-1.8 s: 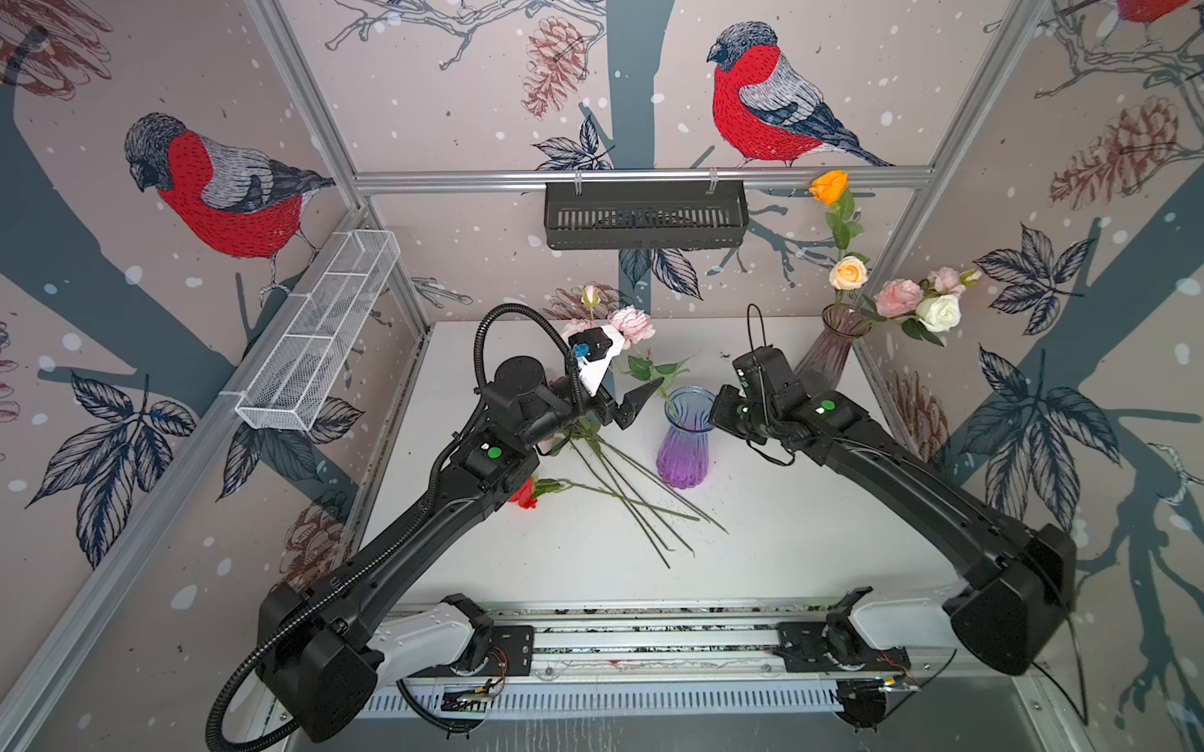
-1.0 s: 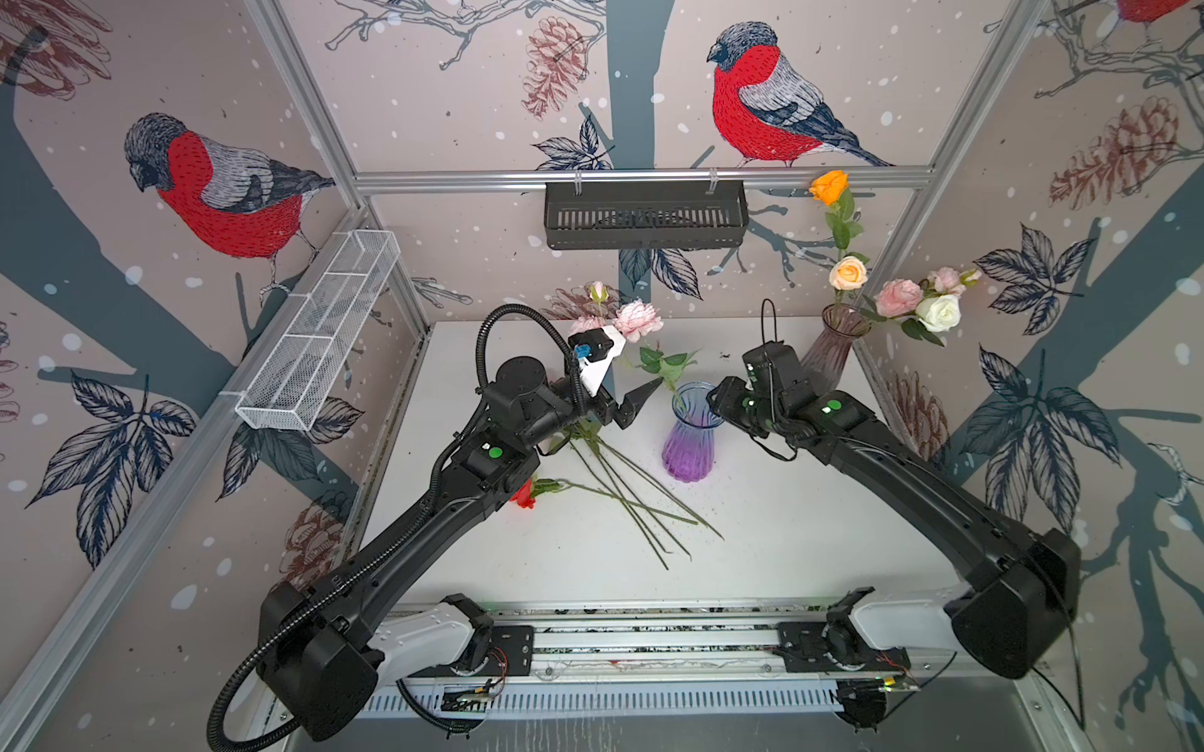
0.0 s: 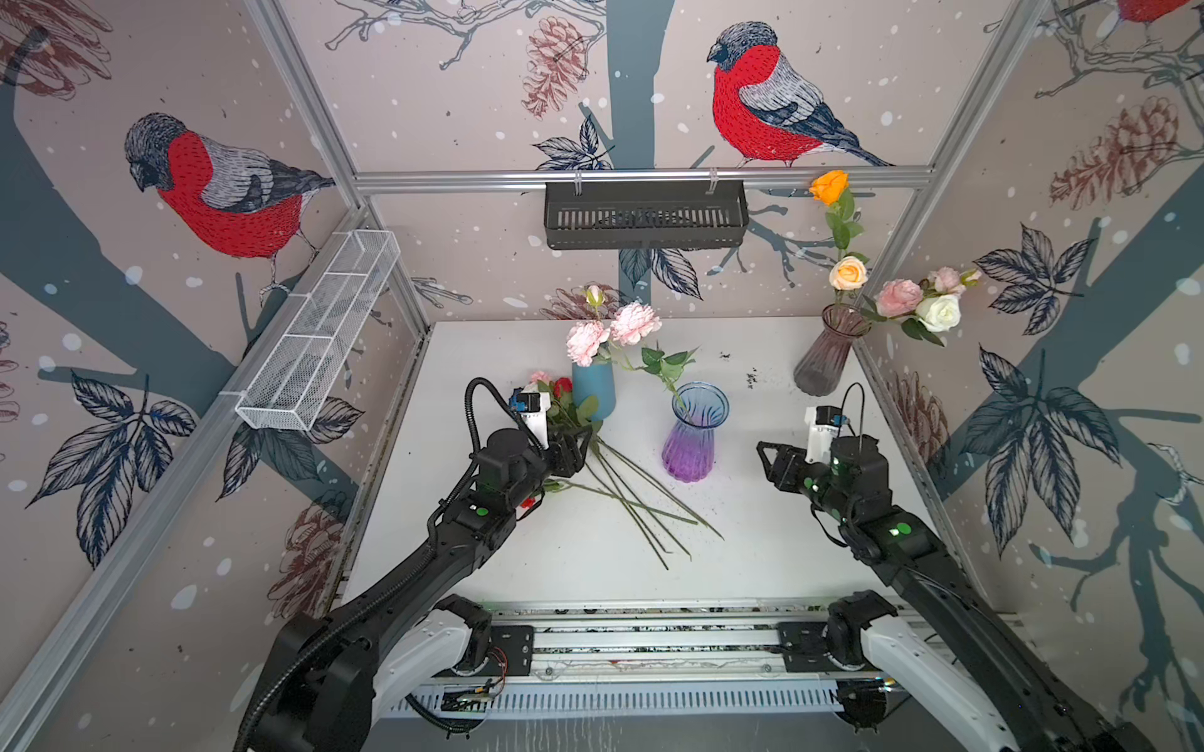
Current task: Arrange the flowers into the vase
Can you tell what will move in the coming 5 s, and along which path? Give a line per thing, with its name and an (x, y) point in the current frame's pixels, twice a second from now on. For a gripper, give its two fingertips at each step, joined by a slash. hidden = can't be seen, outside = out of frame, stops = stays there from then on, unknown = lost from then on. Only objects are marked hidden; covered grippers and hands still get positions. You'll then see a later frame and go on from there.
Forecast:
white rose: (593, 449) (593, 449) (593, 449) (593, 449) (593, 449) (593, 449) (593, 447) (593, 446) (587, 434) (574, 406) (561, 378)
robot's left gripper: (567, 427)/(592, 429) (562, 454)/(585, 448) (578, 456)/(590, 452) (579, 424)/(580, 424) (566, 443)/(583, 438) (573, 442)/(586, 435) (579, 430)/(581, 429) (577, 431)/(581, 428) (577, 425)/(578, 424) (543, 372)/(545, 372) (540, 338)/(542, 339)
robot's right gripper: (760, 445)/(780, 449) (759, 456)/(778, 462) (765, 450)/(784, 457) (763, 446)/(781, 452) (764, 446)/(782, 452) (768, 446)/(786, 452) (768, 446)/(787, 452) (769, 446)/(787, 452) (770, 446)/(788, 452) (778, 435)/(796, 439) (761, 422)/(774, 414)

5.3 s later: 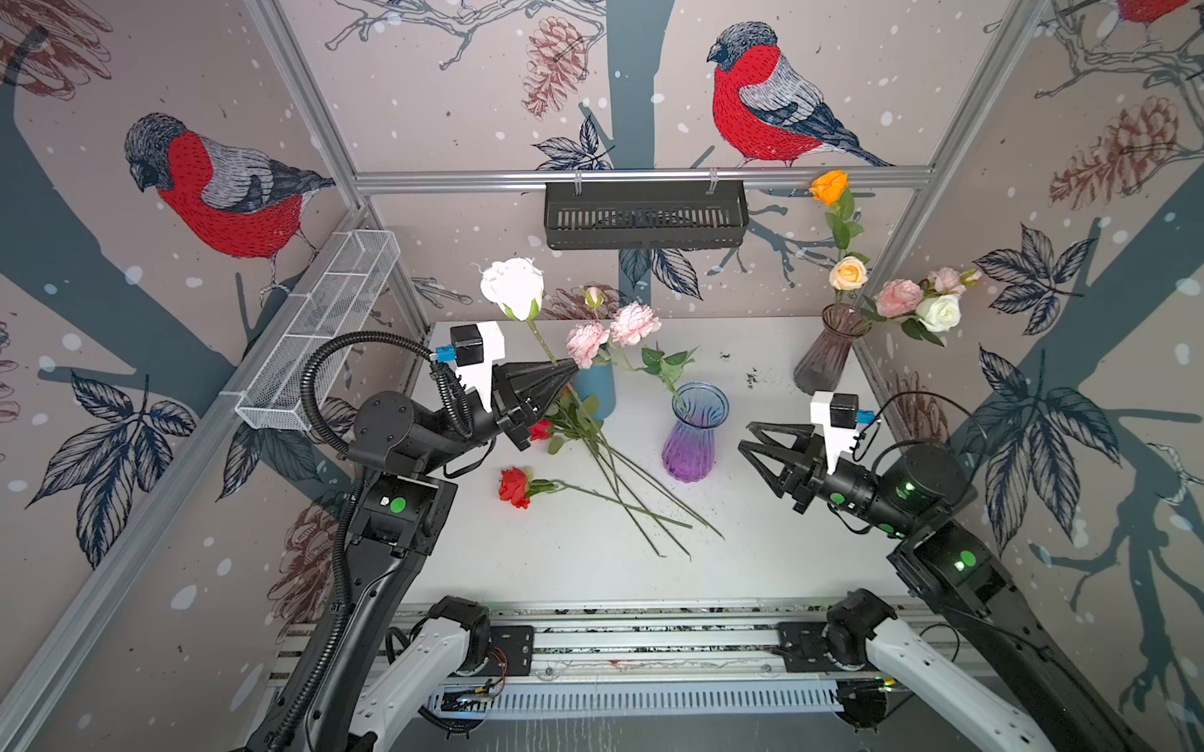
white rose: (553, 361) (625, 378) (683, 382) (704, 365) (752, 276) (772, 236) (746, 277) (708, 318) (696, 329) stops
robot's left gripper: (573, 362)/(575, 365) (654, 406)/(654, 410) (702, 413)/(702, 417) (691, 402)/(698, 453) (637, 412)/(662, 446) (605, 405)/(631, 432) (595, 408)/(621, 434) (597, 390)/(620, 412) (577, 387)/(600, 401) (569, 391)/(591, 396) (580, 443)/(595, 439)
robot's right gripper: (740, 442)/(750, 426) (690, 461)/(696, 437) (677, 455)/(682, 434) (692, 425)/(693, 422) (744, 326)/(747, 325) (744, 291)/(747, 290) (744, 303)/(746, 302) (733, 375)/(760, 368) (731, 470)/(750, 463) (707, 510)/(728, 499) (704, 516)/(723, 502)

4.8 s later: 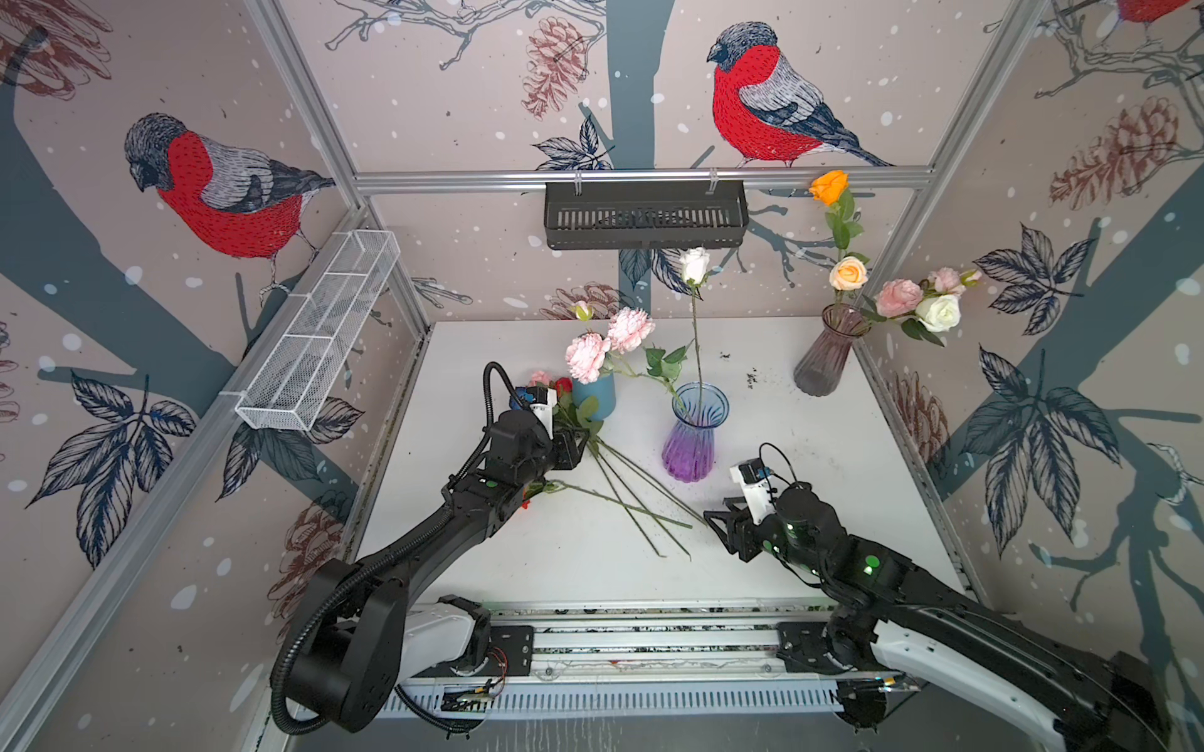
bright red rose: (563, 494) (563, 494) (563, 494) (563, 491) (561, 468) (559, 429) (558, 381) (544, 400) (541, 399) (554, 384) (612, 341)
robot's left gripper: (574, 432)/(589, 431) (586, 448)/(598, 443) (552, 428)/(566, 424) (537, 416)/(555, 414) (535, 414)/(554, 415) (575, 421)/(589, 442) (587, 442)/(596, 469) (591, 427)/(599, 454) (593, 422)/(593, 424) (590, 403)/(591, 406) (672, 337)/(674, 340)
robot's right gripper: (705, 514)/(725, 502) (693, 520)/(709, 508) (621, 505)/(634, 492) (607, 509)/(612, 502) (605, 494)/(605, 493) (616, 463)/(617, 462) (627, 433)/(628, 432) (621, 454)/(622, 453) (617, 463)/(618, 461) (676, 454)/(687, 437) (738, 482)/(752, 472)

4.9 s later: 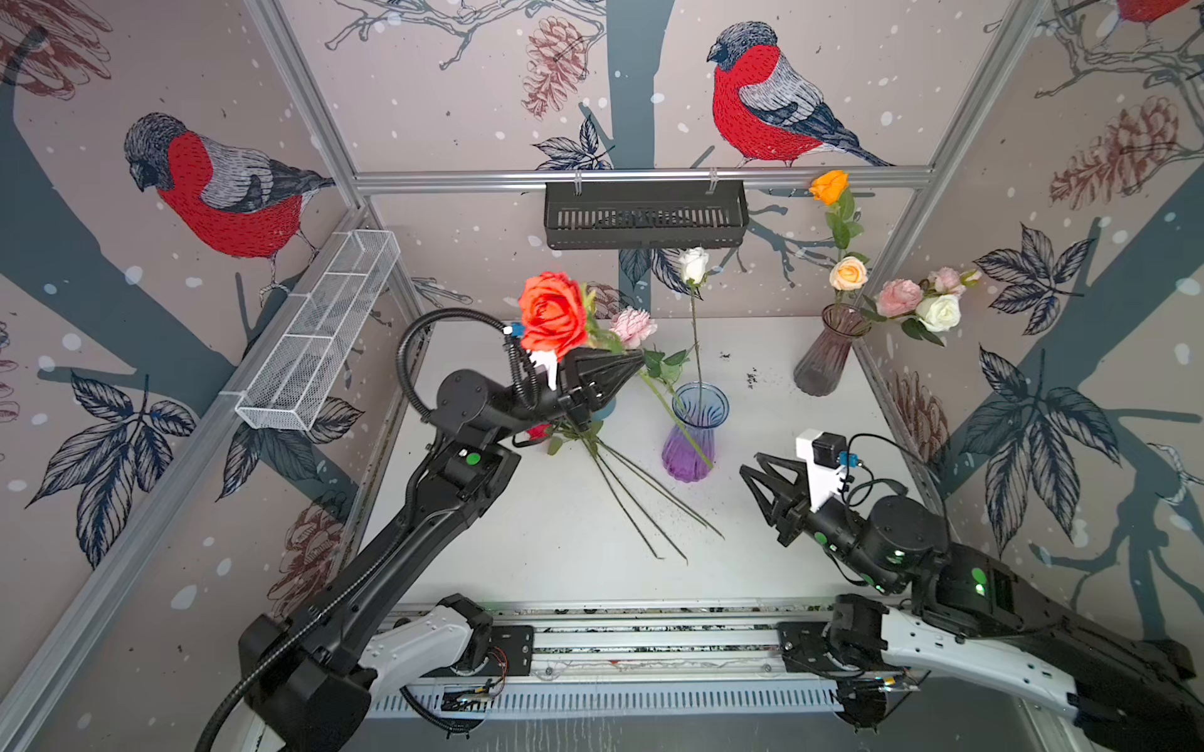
bright red rose: (593, 344) (665, 332) (738, 321) (768, 311) (767, 325) (762, 355) (762, 379) stops
robot's left gripper: (640, 355)/(641, 358) (729, 317)/(731, 319) (747, 334)/(750, 337) (741, 317)/(744, 320) (743, 339)/(746, 342) (718, 352)/(741, 376) (705, 333)/(732, 358) (588, 357)/(614, 370) (537, 404)/(565, 412) stops
robot's right gripper: (741, 468)/(756, 457) (755, 485)/(767, 476) (783, 487)/(795, 480) (790, 485)/(802, 478) (793, 484)/(806, 478) (794, 484)/(806, 478) (792, 484)/(804, 479) (735, 502)/(747, 496) (636, 529)/(653, 518) (604, 508)/(617, 500) (597, 489)/(609, 482)

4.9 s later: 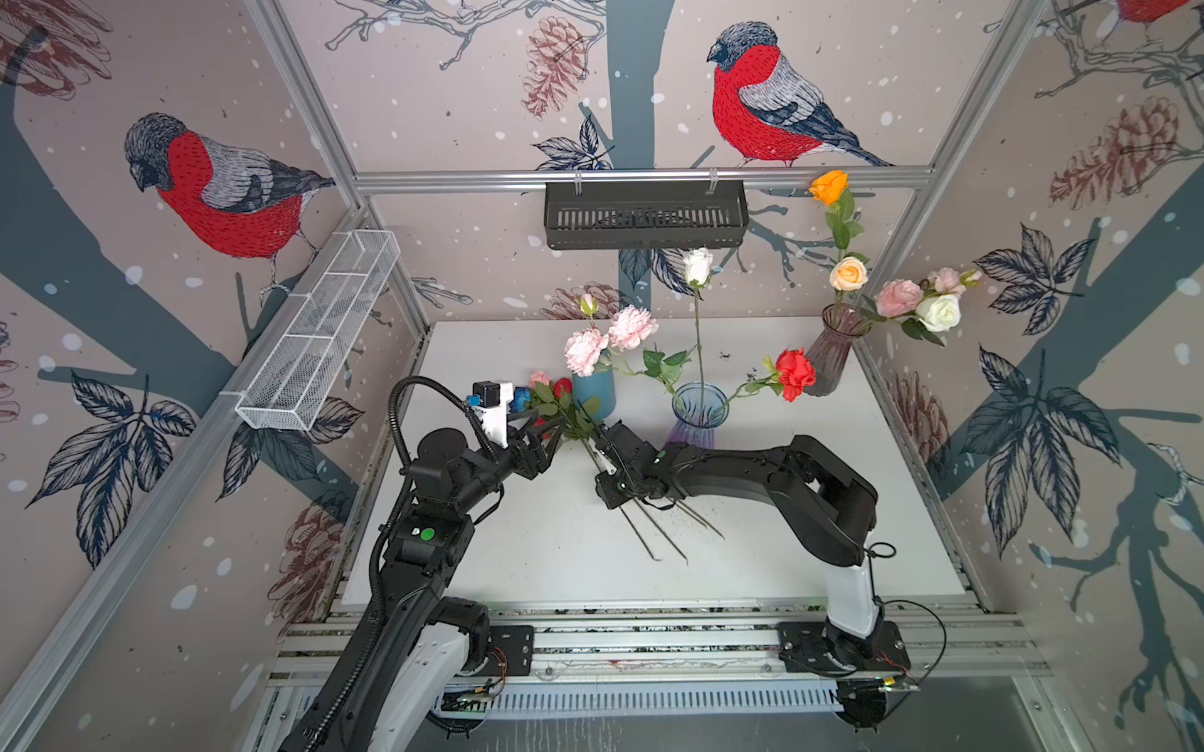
pink rose with leaves: (578, 431) (557, 403) (536, 376) (530, 371) (511, 380) (604, 293) (763, 263) (810, 259) (808, 252) (813, 238) (797, 260)
robot's left gripper: (539, 411)/(565, 420) (534, 412)/(559, 421) (553, 425)/(567, 454) (582, 429)/(588, 463) (604, 443)/(605, 448) (643, 363)/(644, 366) (758, 329)/(761, 332) (749, 338)/(751, 341) (747, 321)/(749, 324) (756, 313)/(759, 316) (748, 335)/(750, 337)
robot's right gripper: (597, 492)/(611, 484) (591, 485)/(592, 484) (593, 460)/(595, 459) (614, 474)/(615, 471) (610, 483)/(615, 469) (733, 457)/(750, 440) (802, 467)/(821, 456) (819, 474)/(839, 463) stops

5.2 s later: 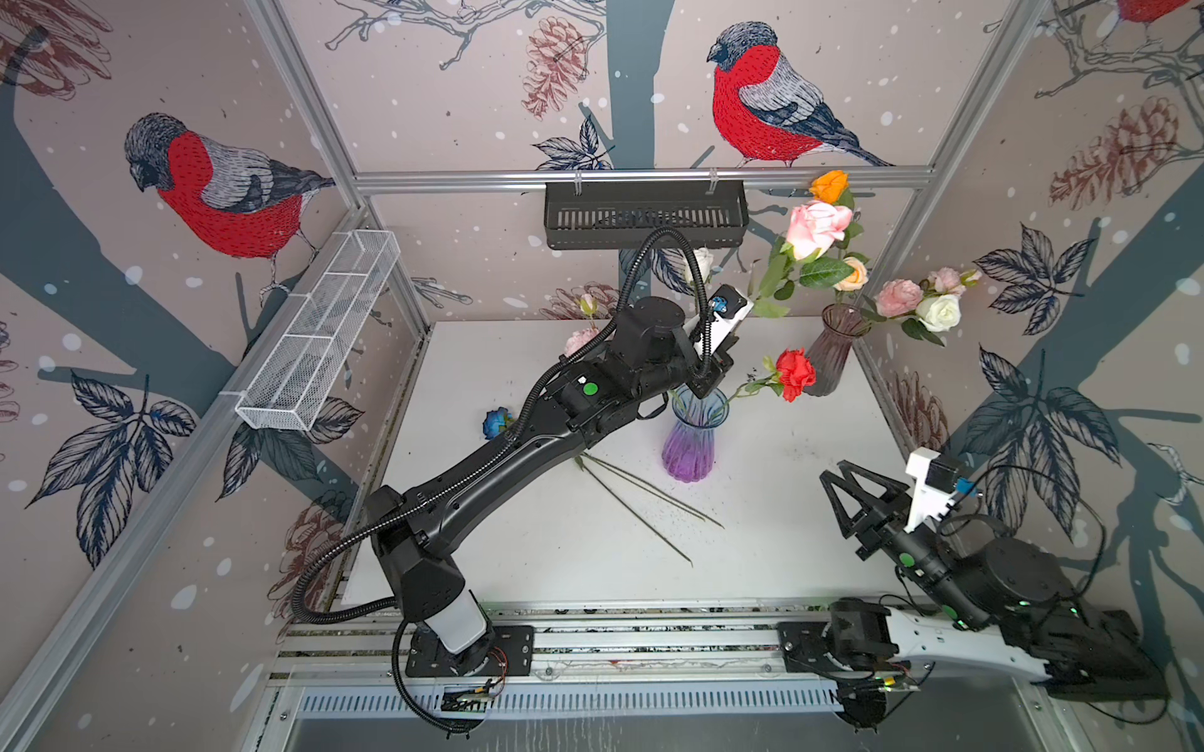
purple and blue glass vase: (694, 432) (694, 432) (694, 432) (694, 432) (694, 432) (694, 432) (693, 431) (695, 420) (702, 398) (708, 375) (713, 362)
pale pink flower spray: (628, 346) (628, 346) (628, 346) (628, 346) (628, 346) (628, 346) (627, 345) (630, 335) (637, 314) (644, 294) (655, 282)
white rose: (698, 329) (698, 329) (698, 329) (698, 329) (698, 329) (698, 329) (697, 328) (696, 318) (696, 297) (696, 277) (699, 266)
bright red rose: (766, 384) (766, 384) (768, 387) (768, 387) (768, 387) (768, 387) (768, 385) (769, 372) (772, 349) (775, 325) (778, 310)
pink rose with leaves: (788, 274) (756, 325) (783, 355) (783, 355) (783, 355) (783, 355) (783, 352) (783, 339) (783, 315) (783, 291) (788, 276)
robot's left gripper: (735, 337)/(738, 340) (720, 332)/(740, 352) (704, 318)/(728, 339) (627, 344)/(655, 369) (581, 405)/(610, 427) (533, 456)/(577, 486) (508, 459)/(554, 482) stops
robot's right gripper: (822, 474)/(840, 465) (822, 474)/(839, 465) (817, 477)/(834, 468) (759, 493)/(795, 476) (717, 478)/(760, 468) (684, 465)/(723, 438) (670, 427)/(711, 408) (675, 414)/(705, 402) (678, 391)/(708, 379) (689, 364)/(717, 351) (697, 352)/(722, 339)

